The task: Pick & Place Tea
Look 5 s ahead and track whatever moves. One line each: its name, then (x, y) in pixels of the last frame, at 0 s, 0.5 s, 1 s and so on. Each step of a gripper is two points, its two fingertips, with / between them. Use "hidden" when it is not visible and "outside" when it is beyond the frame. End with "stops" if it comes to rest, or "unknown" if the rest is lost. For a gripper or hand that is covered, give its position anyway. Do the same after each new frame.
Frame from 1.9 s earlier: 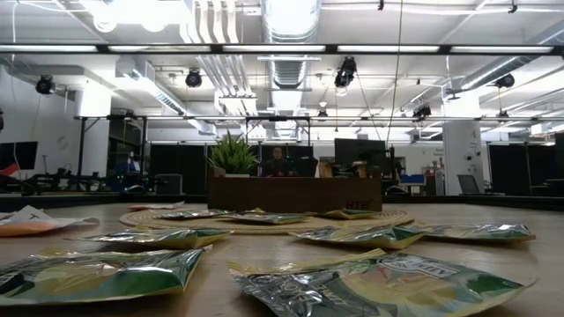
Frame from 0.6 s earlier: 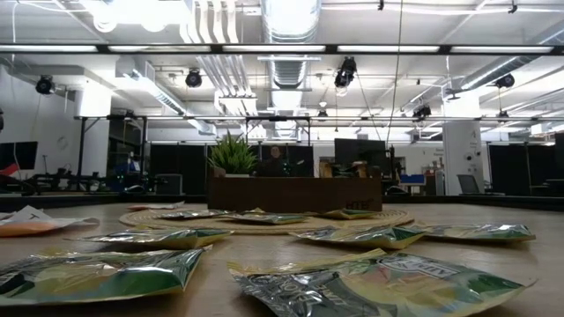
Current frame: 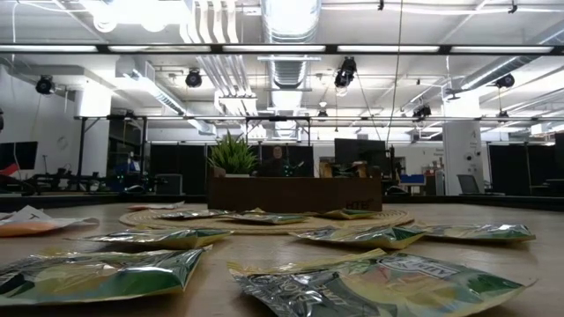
orange tea packet: hidden hidden hidden hidden (488, 91) (382, 106) (351, 130) (340, 143) (342, 164) (343, 165) (343, 170)
robot's right gripper: outside outside outside outside (493, 107)/(492, 107) (389, 109)/(389, 109) (355, 128)/(355, 127) (343, 139)/(343, 139) (346, 152)/(346, 152) (347, 153)/(346, 152) (350, 157)/(345, 149)

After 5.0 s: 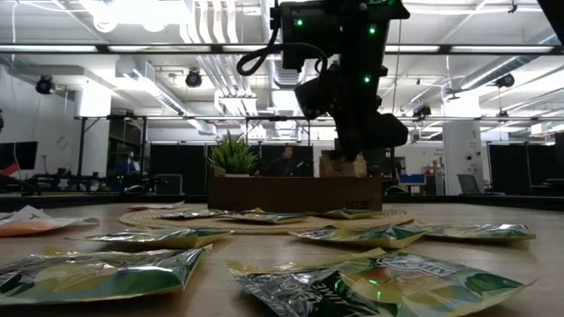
robot's right gripper: (350, 157)/(345, 149) (354, 135)/(348, 127) (358, 123)/(356, 123) (332, 130)/(332, 130) (333, 145)/(333, 145) (341, 155)/(341, 155) (354, 150)/(354, 150) (344, 135)/(344, 137) (352, 142)/(350, 146) (359, 151)/(357, 154) (356, 160)/(355, 161)

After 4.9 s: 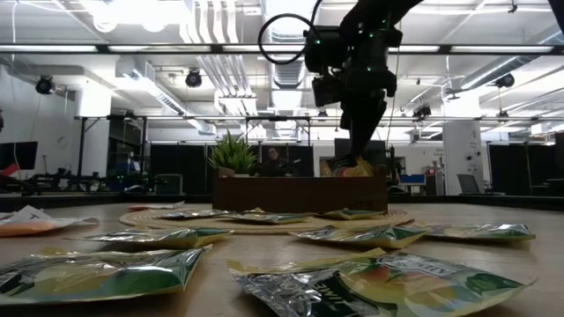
orange tea packet: (350, 178) (348, 173) (347, 146) (348, 154) (348, 162) (349, 170) (350, 178) stops
robot's right gripper: (356, 157)/(355, 159) (357, 155)/(357, 155) (356, 129)/(356, 129) (360, 140)/(360, 140) (362, 148)/(362, 148) (362, 150)/(363, 152) (374, 140)/(375, 148) (454, 89)/(446, 104) outside outside outside

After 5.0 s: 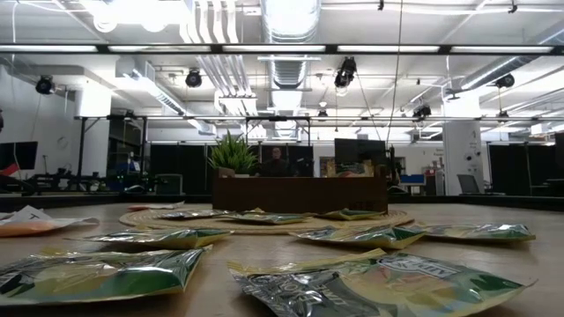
orange tea packet: hidden hidden hidden hidden hidden hidden hidden hidden (386, 120) (357, 140) (351, 159)
robot's right gripper: outside outside outside outside outside outside outside (431, 107)/(431, 107) (377, 116)/(377, 116) (340, 131)/(340, 131) (342, 151)/(342, 151)

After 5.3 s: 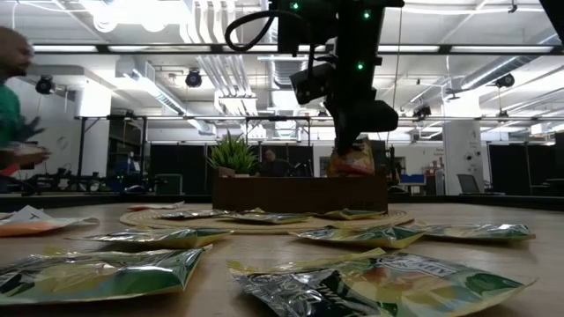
orange tea packet: (352, 162) (352, 167) (352, 171) (352, 175) stops
robot's right gripper: (343, 151)/(343, 150) (346, 156)/(343, 151) (349, 137)/(346, 133) (349, 127)/(348, 127) (351, 161)/(351, 161) (354, 173)/(354, 173) (351, 180)/(351, 180) (351, 183)/(351, 183) (347, 157)/(347, 157) (363, 81)/(363, 81) (386, 49)/(386, 49)

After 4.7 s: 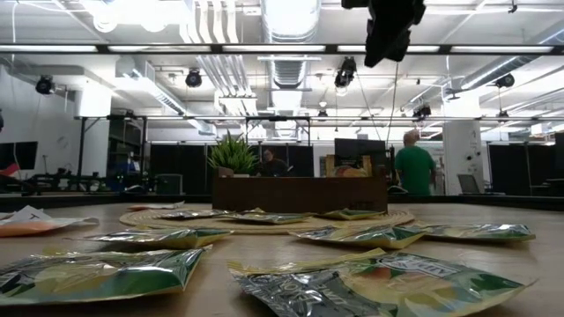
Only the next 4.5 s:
green and yellow tea packet: (472, 232) (472, 232) (472, 232) (472, 232) (472, 232) (473, 231) (473, 229) (425, 149) (373, 71) (344, 37)
robot's right gripper: (369, 65)/(369, 65) (404, 36)/(404, 36) (464, 22)/(459, 29) (485, 49)/(481, 77) (456, 143)/(463, 155) (477, 216)/(483, 214) (479, 237)/(481, 235) (449, 186)/(449, 186) (372, 60)/(373, 60) (350, 42)/(350, 42)

